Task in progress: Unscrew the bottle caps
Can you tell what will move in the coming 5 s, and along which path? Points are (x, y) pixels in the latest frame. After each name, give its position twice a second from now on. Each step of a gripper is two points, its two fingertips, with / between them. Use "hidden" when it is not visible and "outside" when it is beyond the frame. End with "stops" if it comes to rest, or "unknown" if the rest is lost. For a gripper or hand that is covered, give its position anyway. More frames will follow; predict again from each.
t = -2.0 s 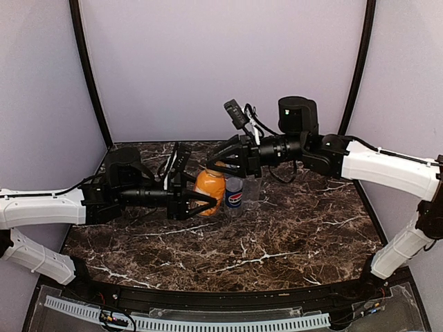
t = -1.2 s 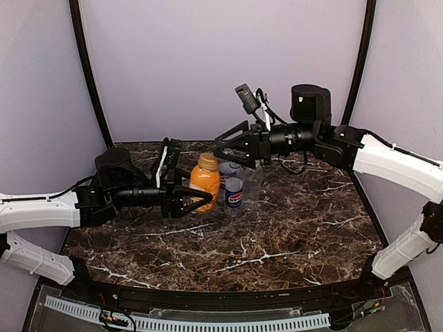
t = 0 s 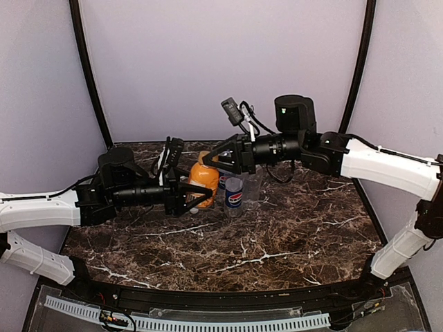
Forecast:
orange juice bottle: (204, 181) (203, 196) (203, 191) (204, 188) (204, 186) (205, 196) (204, 200) (204, 194) stops
gold bottle cap: (207, 157) (206, 170) (207, 166) (208, 164) (210, 163) (210, 171) (209, 175) (210, 171) (210, 168) stops
robot's left gripper: (205, 181)/(211, 193) (210, 196)/(206, 211) (208, 192)/(209, 207) (206, 185)/(210, 198) (205, 184)/(210, 197) (208, 192)/(209, 208) (210, 200)/(208, 216) (207, 193)/(210, 207) (205, 189)/(210, 203) stops
robot's right gripper: (204, 160)/(207, 156) (213, 176)/(207, 168) (211, 172)/(206, 157) (198, 164)/(204, 156) (197, 164)/(201, 159) (202, 175)/(200, 168) (205, 184)/(198, 174) (204, 155)/(207, 145) (196, 162)/(203, 155) (194, 166)/(199, 160) (194, 166)/(198, 162)

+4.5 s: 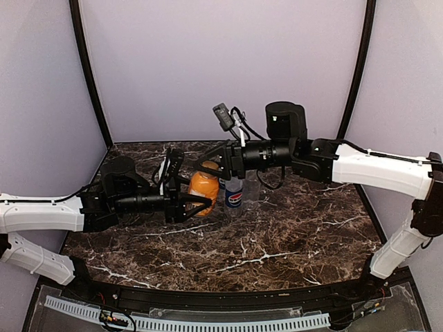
orange juice bottle: (204, 191) (204, 191) (205, 202) (204, 205) (203, 196) (202, 190) (201, 192) (201, 200) (201, 195) (201, 191) (200, 189)
gold bottle cap: (210, 166) (210, 167) (210, 176) (208, 179) (206, 170) (208, 165) (207, 166) (205, 174) (204, 169) (205, 166) (206, 164)
robot's left gripper: (205, 188)/(210, 202) (205, 189)/(210, 202) (209, 201)/(208, 215) (211, 207)/(206, 221) (207, 194)/(208, 208) (204, 189)/(209, 202) (203, 188)/(208, 201) (208, 201)/(204, 217) (206, 193)/(206, 209) (202, 186)/(208, 199) (202, 187)/(208, 199)
robot's right gripper: (194, 166)/(199, 160) (194, 166)/(198, 161) (198, 178)/(195, 171) (203, 188)/(195, 176) (203, 164)/(204, 154) (195, 167)/(202, 161) (196, 167)/(200, 163) (203, 184)/(197, 175) (206, 172)/(203, 159) (191, 165)/(201, 158) (192, 165)/(200, 159)

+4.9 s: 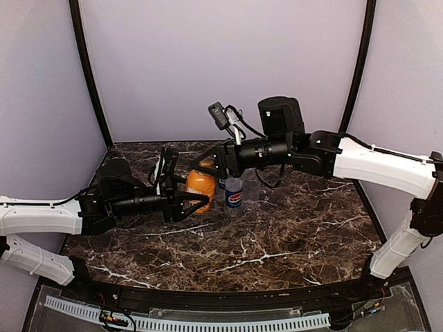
orange juice bottle: (200, 188) (201, 192) (202, 196) (200, 199) (200, 195) (201, 192) (201, 192) (200, 190) (184, 178) (146, 159) (135, 154)
gold bottle cap: (206, 163) (207, 167) (206, 170) (202, 172) (203, 168) (204, 165) (204, 165) (207, 158) (221, 164) (207, 217) hidden
robot's left gripper: (202, 186)/(208, 199) (201, 187)/(208, 200) (208, 198)/(206, 214) (208, 198)/(204, 215) (206, 191)/(207, 206) (204, 189)/(207, 202) (204, 188)/(207, 202) (204, 188)/(207, 202) (195, 183)/(200, 196) (143, 159)/(157, 164) (133, 156)/(147, 160)
robot's right gripper: (191, 165)/(201, 159) (195, 165)/(201, 161) (201, 180)/(197, 171) (206, 177)/(200, 163) (203, 158)/(207, 147) (192, 163)/(200, 157) (194, 164)/(198, 160) (196, 162)/(200, 157) (213, 157)/(216, 151) (198, 221)/(203, 213) (178, 229)/(183, 221)

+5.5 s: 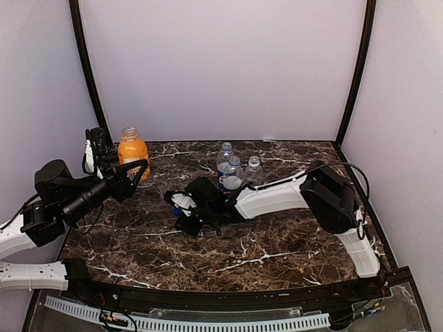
orange juice bottle: (133, 155) (133, 157) (140, 160) (161, 171) (176, 182) (188, 190) (190, 190) (220, 197) (245, 212) stops
robot's left gripper: (133, 156)/(146, 161) (132, 158)/(146, 164) (136, 160)/(150, 166) (167, 174)/(178, 187) (188, 184)/(193, 200) (191, 187)/(196, 204) (192, 186)/(197, 202) (186, 179)/(198, 203) (180, 175)/(195, 197) (174, 172)/(192, 192) (172, 172)/(190, 191)
robot's right gripper: (176, 227)/(182, 219) (174, 231)/(182, 219) (174, 232)/(185, 214) (191, 189)/(207, 167) (191, 166)/(207, 150) (189, 174)/(197, 166) (192, 173)/(197, 166) (217, 182)/(225, 175) (241, 204)/(250, 198) stops

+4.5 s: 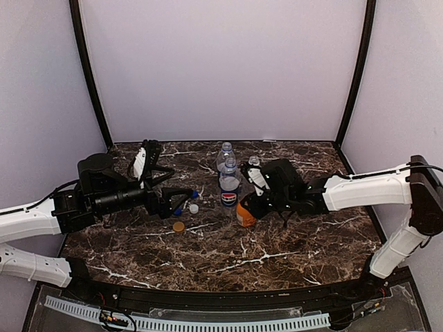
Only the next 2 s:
robot's left gripper: (174, 172)/(192, 192) (172, 171)/(190, 191) (162, 169)/(184, 185) (130, 153)/(156, 159) (108, 139)/(134, 143)
robot's right gripper: (243, 202)/(251, 197) (242, 204)/(254, 197) (247, 192)/(269, 180) (289, 154)/(315, 148) (309, 146)/(334, 142)

